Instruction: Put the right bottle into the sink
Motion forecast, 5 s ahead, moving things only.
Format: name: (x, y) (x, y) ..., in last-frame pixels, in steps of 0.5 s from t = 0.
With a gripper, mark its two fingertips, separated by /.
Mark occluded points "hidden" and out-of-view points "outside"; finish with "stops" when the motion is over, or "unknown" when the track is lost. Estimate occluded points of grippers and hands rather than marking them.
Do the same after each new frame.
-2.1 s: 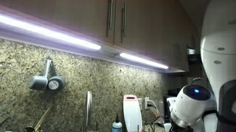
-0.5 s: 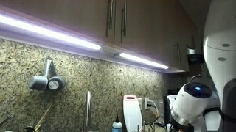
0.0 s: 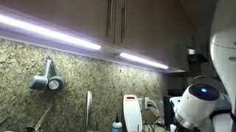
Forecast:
curved steel faucet spout: (88, 111) (88, 111) (88, 111) (88, 111) (88, 111) (88, 111) (88, 111) (84, 110) (80, 110) (77, 109) (77, 109)
gripper: (179, 126)/outside (185, 131)/outside outside (165, 128)/outside (141, 117)/(126, 120) (120, 114)/(105, 113) (119, 119)/(103, 118) (109, 117)/(93, 114) (91, 116)/(74, 109) (89, 117)/(73, 109) (89, 117)/(73, 109)

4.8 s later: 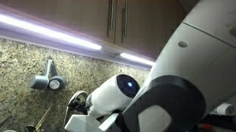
gripper: (89, 117)/(73, 109) (89, 117)/(73, 109) (89, 117)/(73, 109) (90, 122)/(73, 115) outside outside outside outside outside outside outside

